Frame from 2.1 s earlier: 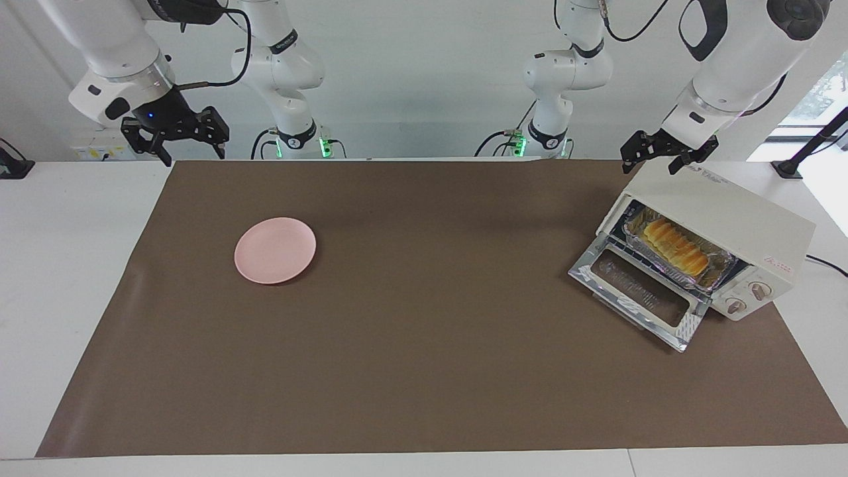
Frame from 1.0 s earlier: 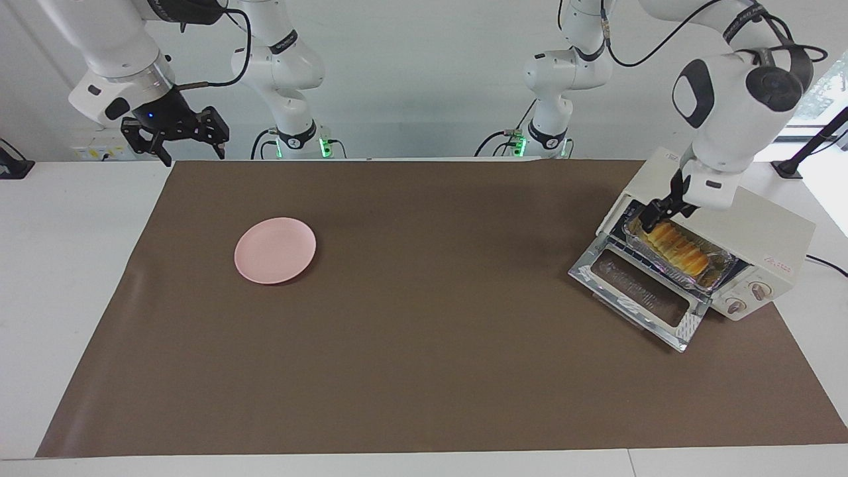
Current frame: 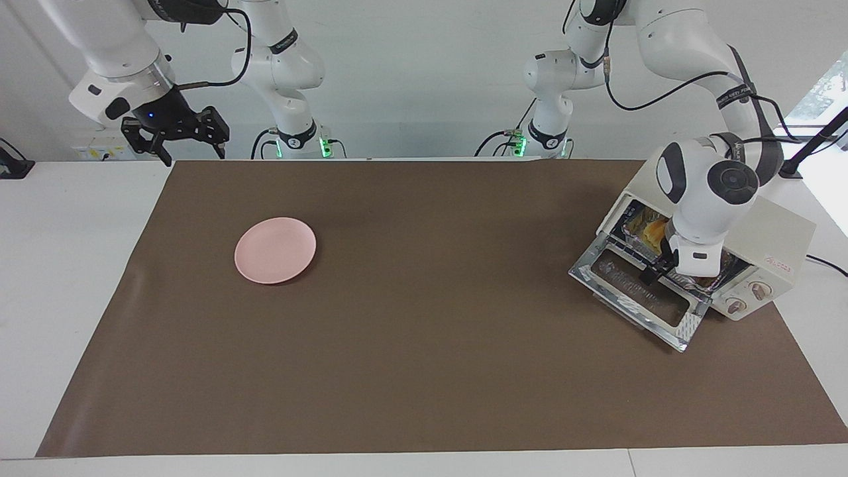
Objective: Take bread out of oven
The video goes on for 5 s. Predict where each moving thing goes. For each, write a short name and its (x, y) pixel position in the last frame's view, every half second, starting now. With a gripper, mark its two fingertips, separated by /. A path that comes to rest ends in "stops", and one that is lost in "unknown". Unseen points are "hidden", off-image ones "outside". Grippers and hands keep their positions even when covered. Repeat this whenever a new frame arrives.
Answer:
foil tray: (676, 249) (673, 254) (652, 263) (601, 273) (533, 268) (466, 263) (457, 262) stops
yellow ridged bread: (676, 248) (673, 252) (654, 265) (604, 276) (536, 272) (467, 269) (458, 269) stops
robot's left gripper: (652, 282)/(681, 259) (647, 279)/(658, 270) (624, 283)/(626, 282) (511, 275)/(513, 274) (443, 260)/(445, 260) (427, 264)/(442, 263) (498, 250)/(539, 240) (611, 225)/(650, 213) (637, 197)/(678, 187) (637, 175)/(678, 168) (628, 175)/(669, 169)
robot's right gripper: (171, 162)/(220, 156) (171, 162)/(220, 156) (171, 162)/(221, 155) (173, 159)/(221, 152) (174, 158)/(222, 152) (174, 157)/(222, 150) (188, 159)/(235, 150) (268, 184)/(312, 179) (344, 218)/(383, 217) (392, 236)/(430, 238) (405, 266)/(441, 269)

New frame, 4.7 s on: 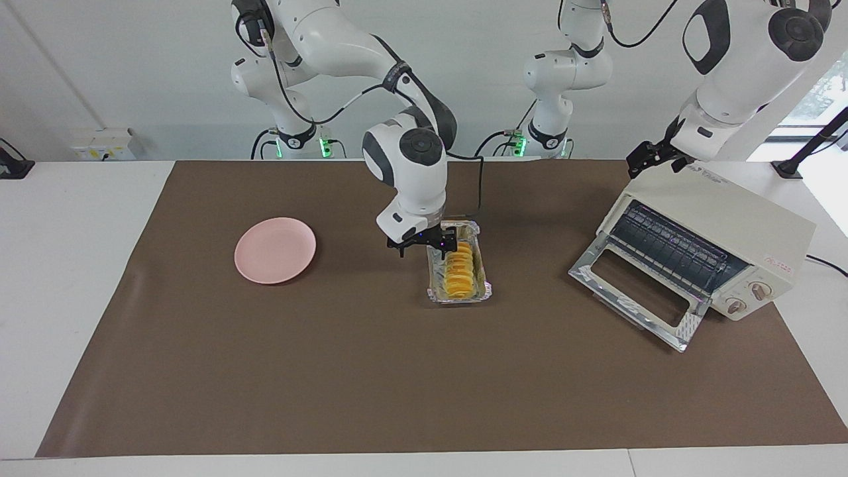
foil tray: (457, 262) (457, 262) (456, 263) (451, 266) (413, 284) (331, 306) (298, 324) (273, 337) stops
yellow ridged bread: (458, 269) (458, 269) (457, 270) (452, 273) (412, 290) (334, 314) (304, 331) (282, 343) stops
robot's right gripper: (403, 254)/(440, 256) (404, 270)/(440, 272) (417, 270)/(431, 270) (426, 268)/(427, 268) (386, 280)/(386, 280) (296, 308)/(297, 308) (250, 331)/(251, 331) (240, 336)/(246, 335) (236, 314)/(276, 308) (240, 325)/(283, 319) (261, 334)/(302, 328)

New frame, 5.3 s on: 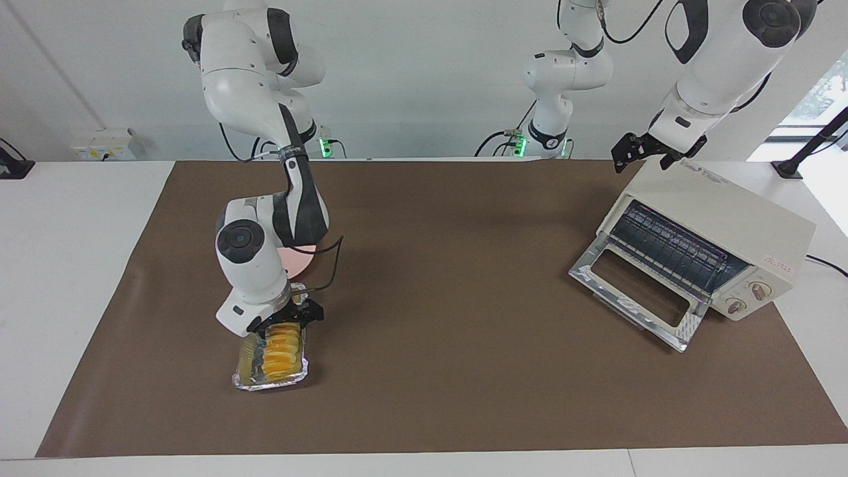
yellow ridged bread: (282, 343) (282, 343) (282, 343) (282, 343) (281, 346) (277, 341) (261, 282) (267, 254) (275, 250) stops
robot's right gripper: (264, 335)/(305, 328) (257, 331)/(299, 325) (252, 331)/(294, 326) (257, 335)/(297, 329) (272, 336)/(287, 333) (270, 314)/(274, 313) (258, 260)/(262, 259) (270, 231)/(274, 231) (277, 239)/(281, 238) (273, 243)/(288, 242) (249, 232)/(287, 229)

